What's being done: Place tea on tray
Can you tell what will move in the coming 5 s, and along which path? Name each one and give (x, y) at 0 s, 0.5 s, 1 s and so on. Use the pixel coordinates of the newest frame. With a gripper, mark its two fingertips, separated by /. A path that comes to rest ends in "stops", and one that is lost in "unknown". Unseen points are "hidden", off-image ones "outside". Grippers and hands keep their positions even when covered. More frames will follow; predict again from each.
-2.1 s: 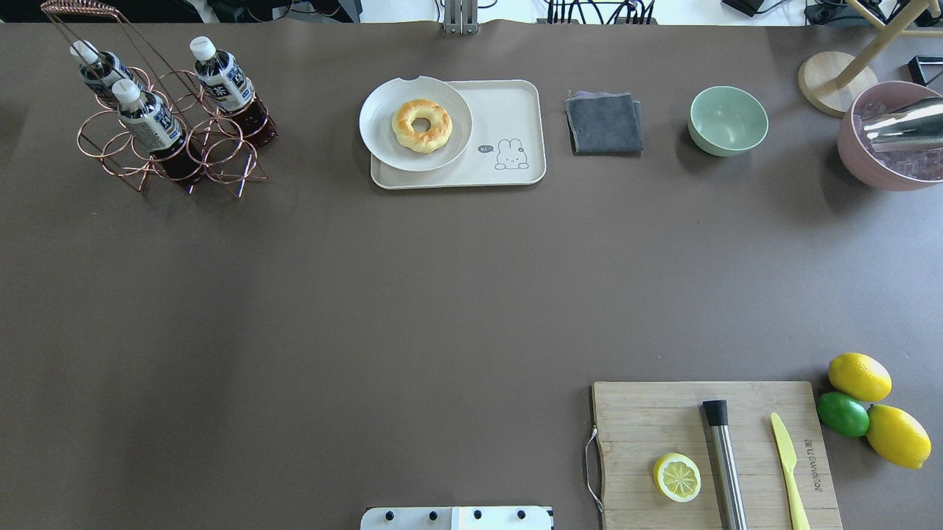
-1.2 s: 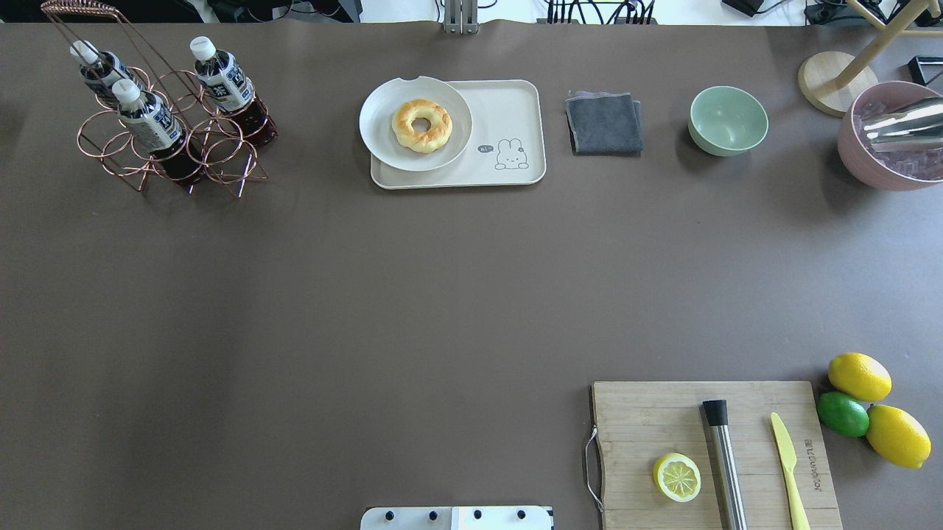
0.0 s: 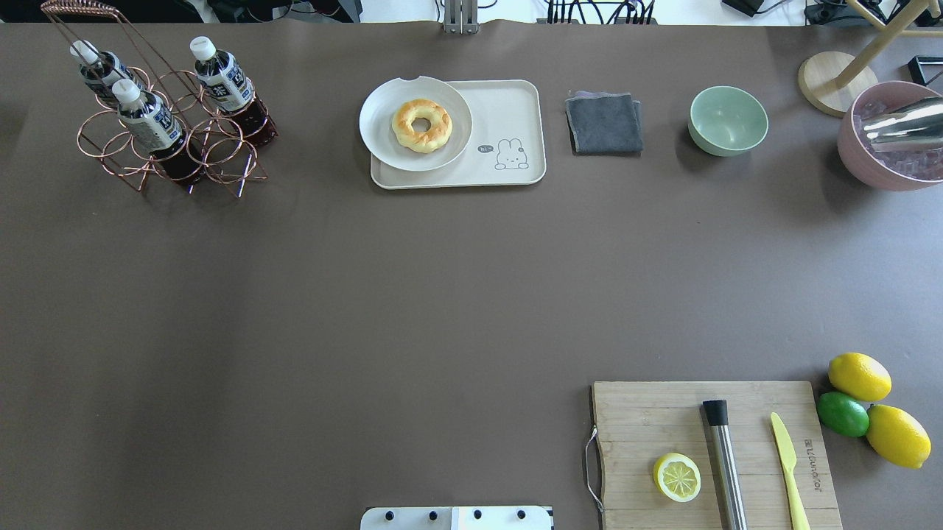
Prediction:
dark tea bottle with white cap: (161, 137) (161, 137) (161, 137) (161, 137) (161, 137) (161, 137) (161, 137) (161, 137) (161, 137) (156, 129) (132, 93)
robot's left gripper: outside outside outside outside outside (53, 101)/(114, 113) (95, 99)/(150, 111) (100, 92)/(150, 103) (112, 88)/(151, 96) (114, 80)/(135, 84) (82, 29)/(104, 31)

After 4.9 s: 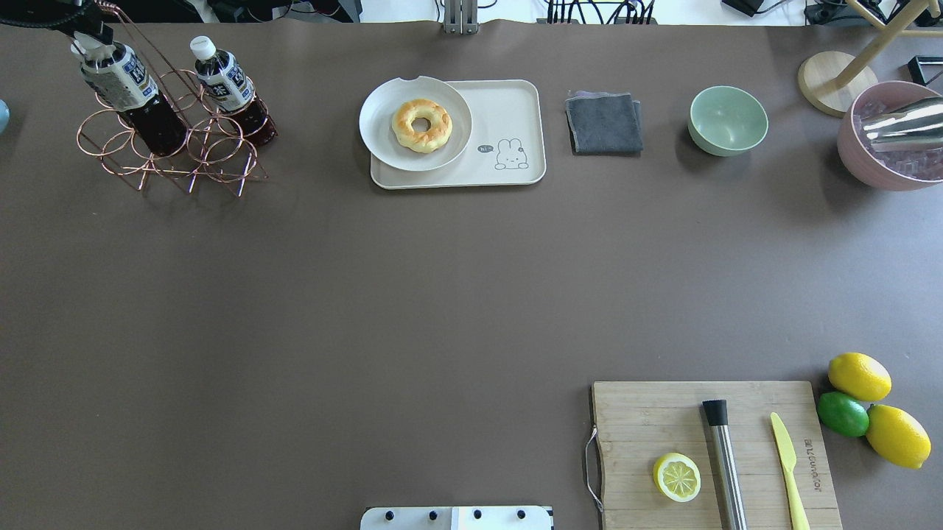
dark tea bottle with white cap: (134, 96) (116, 76) (214, 137) (321, 204) (427, 271) (435, 281) (442, 291) (449, 300) stops
robot's left gripper: (87, 35)/(109, 38) (50, 1)/(75, 3) (167, 72)/(193, 71) (331, 189)/(358, 189) (403, 235)/(429, 234) (420, 256)/(445, 256) (423, 264)/(448, 264) (424, 265)/(448, 265) (404, 257)/(464, 255) (320, 209)/(392, 212) (208, 188)/(273, 197)
robot's right gripper: outside outside outside outside outside outside outside (938, 191)/outside (805, 164)/(862, 165) (592, 203)/(661, 216) (469, 228)/(544, 242)

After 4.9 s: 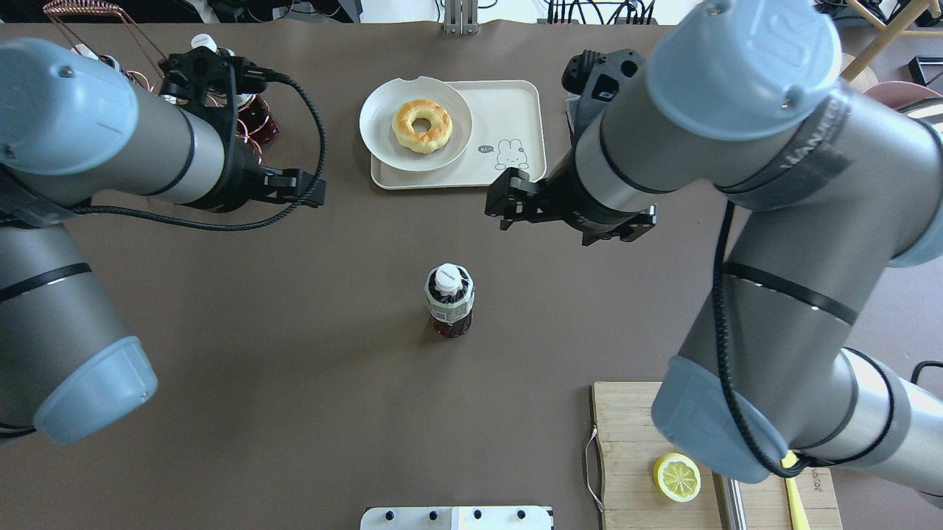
dark tea bottle with white cap: (449, 300) (449, 300) (449, 300) (449, 300) (449, 300) (449, 300) (449, 300) (453, 290) (463, 266) (485, 206) (517, 111)
robot's left gripper: (223, 190)/(289, 199) (120, 173)/(177, 188) (96, 168)/(152, 184) (101, 166)/(156, 183) (105, 164)/(159, 181) (104, 164)/(159, 180) (104, 164)/(159, 179) (105, 162)/(160, 178) (94, 166)/(149, 181) outside/(30, 185) outside
robot's right gripper: (481, 227)/(557, 241) (412, 247)/(485, 260) (420, 254)/(481, 254) (421, 261)/(478, 258) (436, 268)/(458, 267) (435, 273)/(460, 271) (430, 272)/(468, 270) (435, 269)/(459, 268) (456, 214)/(480, 213) (510, 122)/(533, 119) (506, 50)/(527, 47)

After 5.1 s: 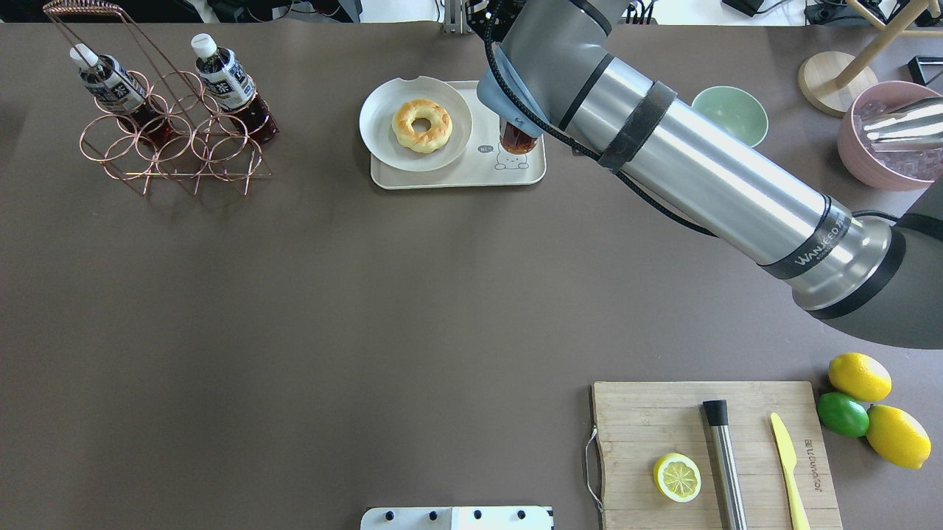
robot's right gripper: (506, 48)/(527, 45) (503, 53)/(523, 50) (500, 54)/(521, 51) (485, 52)/(529, 46) (502, 19)/(566, 15) (715, 67)/(778, 56) outside outside outside stops

